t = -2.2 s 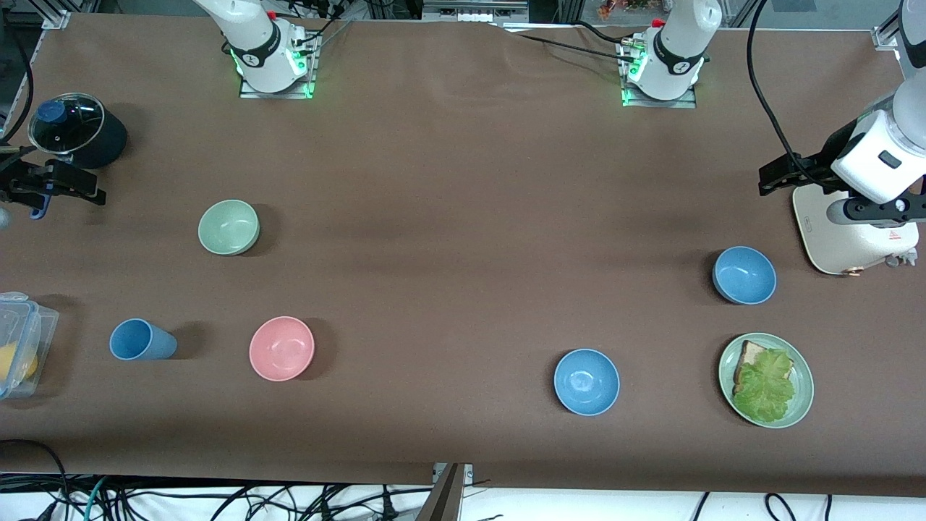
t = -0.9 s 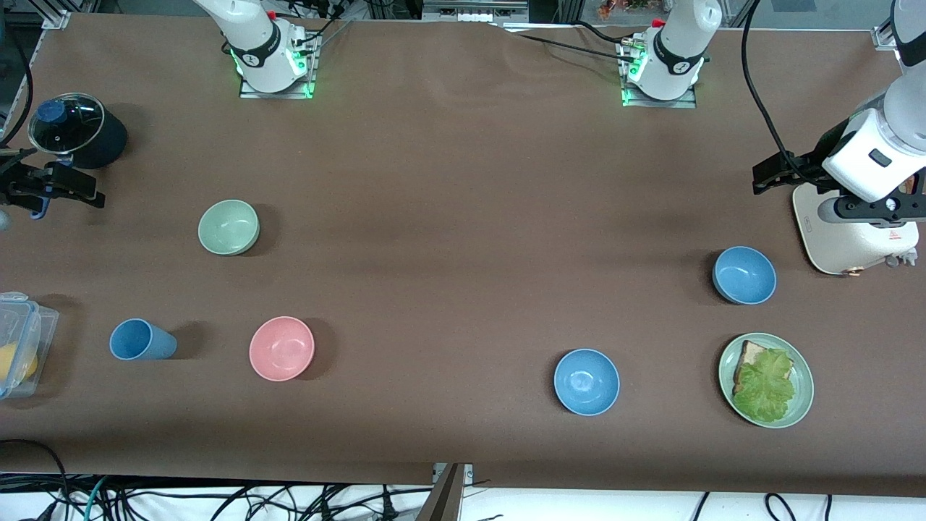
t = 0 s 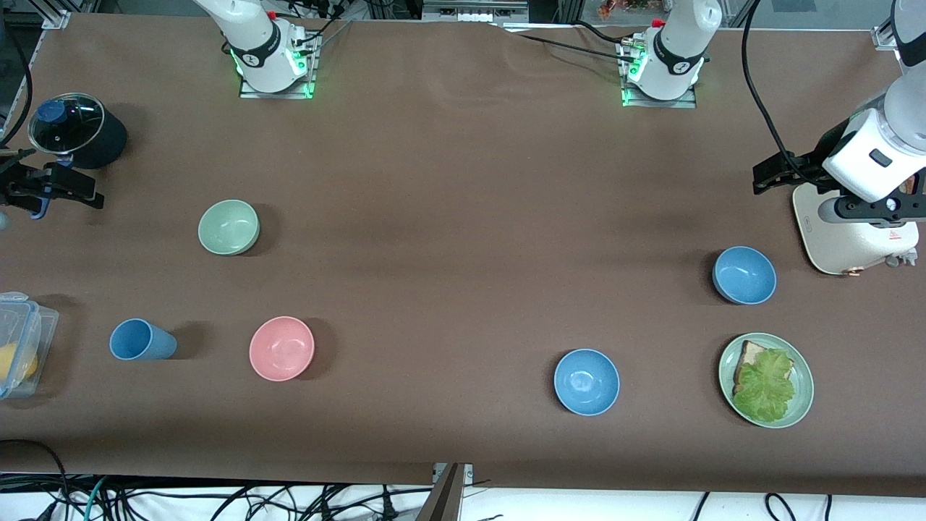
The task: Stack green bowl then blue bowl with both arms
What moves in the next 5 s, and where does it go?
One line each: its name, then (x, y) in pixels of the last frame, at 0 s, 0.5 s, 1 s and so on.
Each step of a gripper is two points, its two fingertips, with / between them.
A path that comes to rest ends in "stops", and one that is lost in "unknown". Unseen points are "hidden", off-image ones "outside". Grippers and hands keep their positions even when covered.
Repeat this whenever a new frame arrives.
robot's right gripper: (42, 207)/(99, 203) (41, 207)/(98, 204) (41, 208)/(98, 204) (41, 208)/(98, 204) (41, 208)/(98, 204) (54, 220)/(110, 217) (92, 233)/(142, 231) (137, 245)/(177, 246) (168, 236)/(203, 239) (180, 230)/(213, 233) (199, 227)/(213, 229)

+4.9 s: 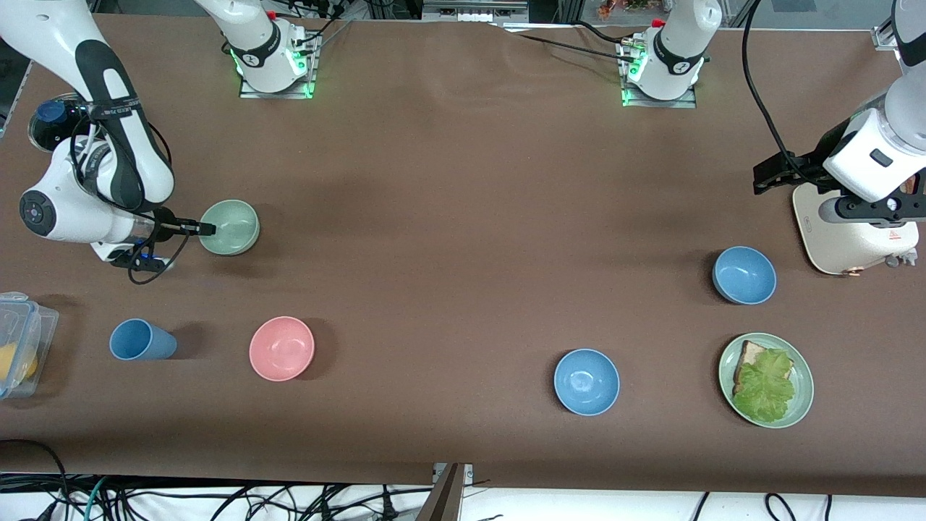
green bowl: (229, 227) (230, 232) (271, 236) (343, 235) (414, 233) (477, 227) (500, 219) (506, 218) stops
robot's left gripper: (757, 188)/(816, 187) (758, 188)/(816, 187) (758, 188)/(817, 187) (759, 188)/(817, 186) (759, 188)/(817, 186) (760, 188)/(819, 186) (760, 188)/(818, 186) (761, 213)/(817, 209) (773, 194)/(823, 190) (744, 213)/(788, 208) (752, 243)/(791, 241)
robot's right gripper: (194, 227)/(213, 230) (207, 228)/(209, 228) (200, 235)/(202, 235) (282, 231)/(284, 232) (395, 227)/(396, 227) (459, 220)/(461, 220) (475, 211)/(477, 211) (481, 211)/(482, 212) (477, 217)/(495, 221) (412, 243)/(454, 250) (283, 270)/(327, 270)

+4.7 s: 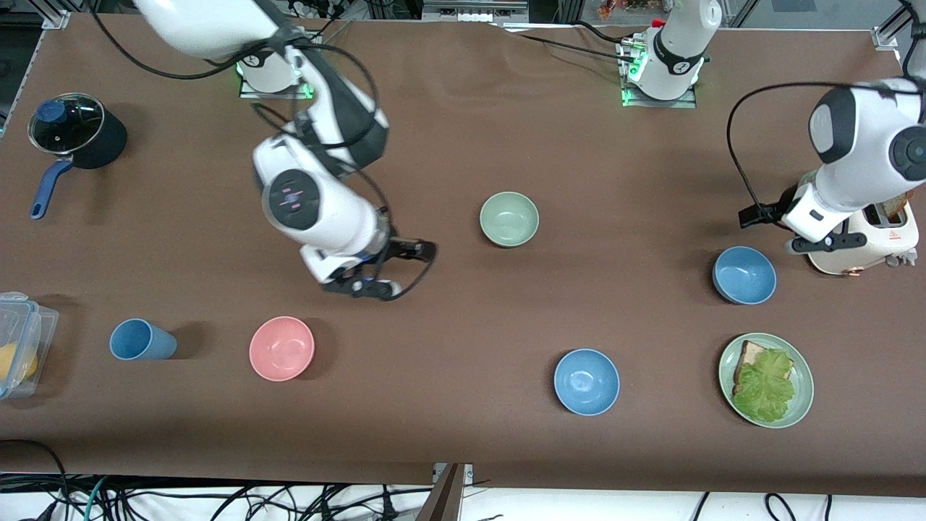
blue bowl: (744, 275) (744, 275) (744, 275) (744, 275) (743, 265) (707, 244) (626, 222) (553, 215) (512, 215) stops
robot's left gripper: (744, 225)/(785, 221) (757, 250)/(797, 248) (756, 262)/(794, 261) (755, 267)/(772, 267) (764, 269)/(768, 269) (750, 242)/(752, 242) (644, 222)/(646, 222) (563, 220)/(565, 221) (539, 218)/(540, 218) (539, 213)/(541, 213) (534, 210)/(536, 210)
robot's right gripper: (376, 254)/(419, 258) (241, 275)/(284, 275) (122, 265)/(173, 267) (54, 234)/(110, 239) (27, 217)/(89, 220) (25, 208)/(88, 204) (43, 211)/(104, 206) (54, 212)/(113, 206) stops

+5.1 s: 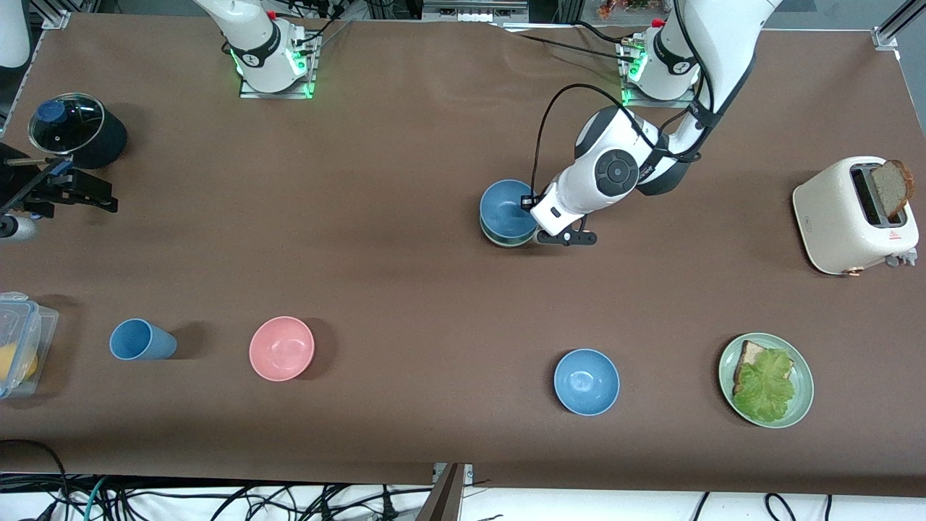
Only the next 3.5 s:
robot's left gripper: (535, 210)/(537, 210) (530, 213)/(542, 213) (541, 219)/(578, 215) (644, 228)/(690, 220) (701, 212)/(750, 206) (738, 201)/(790, 198) (748, 182)/(803, 179) (741, 187)/(796, 184)

